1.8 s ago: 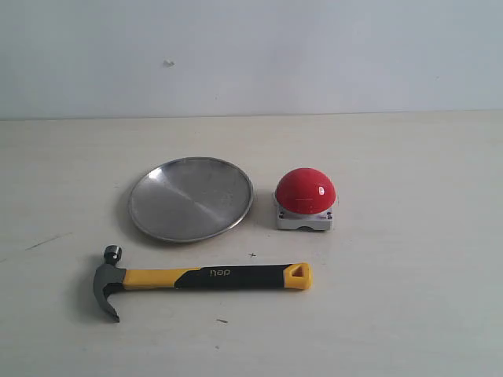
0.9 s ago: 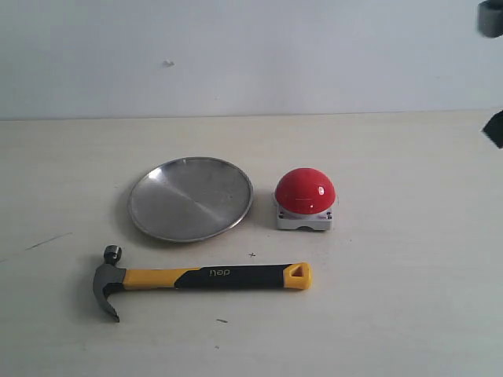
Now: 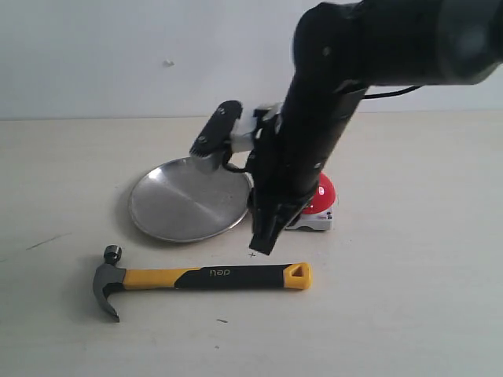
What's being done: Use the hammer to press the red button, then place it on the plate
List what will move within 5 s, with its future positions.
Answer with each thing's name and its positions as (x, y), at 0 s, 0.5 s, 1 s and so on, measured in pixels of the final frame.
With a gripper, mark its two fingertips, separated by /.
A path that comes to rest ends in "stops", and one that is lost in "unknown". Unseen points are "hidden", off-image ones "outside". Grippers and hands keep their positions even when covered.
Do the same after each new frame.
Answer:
yellow and black claw hammer: (196, 279) (196, 279) (196, 279) (196, 279) (196, 279) (196, 279) (196, 280) (196, 282) (196, 284) (192, 274) (179, 245)
robot's right gripper: (260, 233)/(266, 216) (168, 239)/(173, 211) (149, 249)/(155, 215) (135, 287)/(140, 254) (136, 298)/(140, 265) (138, 293)/(142, 259) (135, 292)/(140, 255) (136, 301)/(142, 265) (136, 300)/(142, 268) (97, 265)/(110, 244) (63, 184)/(87, 169)

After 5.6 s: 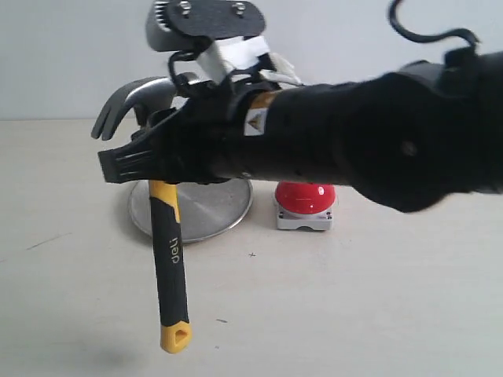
yellow and black claw hammer: (164, 210) (196, 183) (219, 164) (225, 170) (230, 169) (231, 170) (222, 179) (215, 184) stops
robot's left gripper: outside outside outside outside outside outside (39, 207)/(39, 207) (126, 208)/(144, 241) (169, 233)/(183, 271) (182, 230)/(197, 269) (189, 244)/(196, 261)
robot's right gripper: (134, 145)/(164, 137) (217, 108)/(242, 113) (264, 87)/(283, 98) (262, 104)/(281, 114) (266, 107)/(284, 118) (258, 92)/(277, 105) (245, 102)/(267, 114) (246, 121)/(266, 134) stops

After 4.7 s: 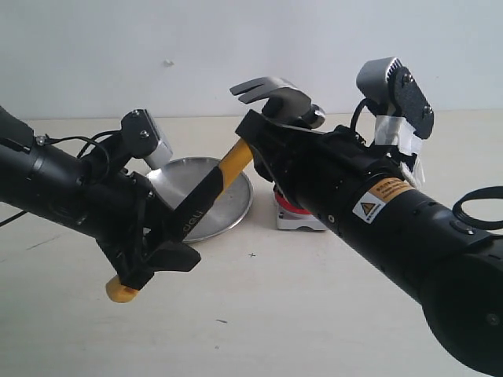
yellow and black claw hammer: (213, 186) (214, 184) (212, 195) (209, 209) (207, 209) (203, 169) (187, 160) (188, 182) (235, 207) (261, 140) (259, 112)
robot's left gripper: (185, 230)/(200, 268) (190, 244)/(197, 262) (188, 248)/(194, 265) (187, 250)/(193, 267) (185, 249)/(191, 266) (181, 209)/(191, 223) (179, 205)/(194, 211) (172, 238)/(192, 247) (224, 253)/(247, 258) (253, 208)/(276, 215) (254, 145)/(279, 152)
robot's right gripper: (243, 121)/(264, 135) (245, 123)/(265, 137) (235, 134)/(272, 158) (229, 169)/(279, 187) (225, 171)/(282, 184) (367, 124)/(370, 124) outside outside outside outside outside

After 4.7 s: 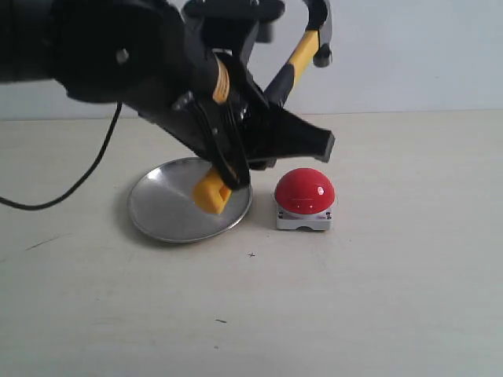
yellow and black claw hammer: (269, 104) (252, 118) (235, 132) (218, 146) (182, 144) (159, 148) (153, 163) (153, 173) (163, 175) (174, 177) (180, 177)
robot's left gripper: (259, 152)/(284, 158) (255, 245)/(277, 253) (239, 217)/(263, 224) (213, 189)/(235, 191) (180, 200)/(197, 197) (141, 180)/(154, 172) (151, 189)/(160, 177) (173, 192)/(183, 178) (176, 200)/(186, 187) (190, 205)/(200, 193) (190, 205)/(200, 193)

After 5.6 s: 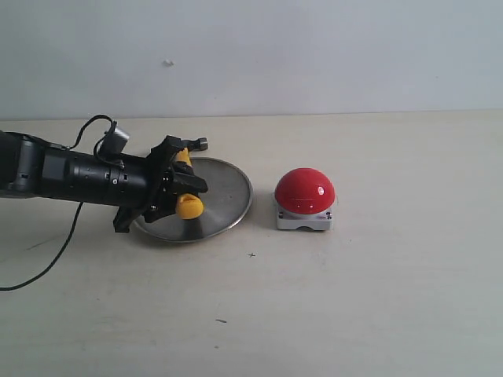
yellow and black claw hammer: (185, 177) (195, 189) stops
robot's left gripper: (193, 206)/(209, 186) (195, 225)/(212, 206) (178, 223)/(192, 203) (156, 135)/(156, 135) outside outside outside outside stops

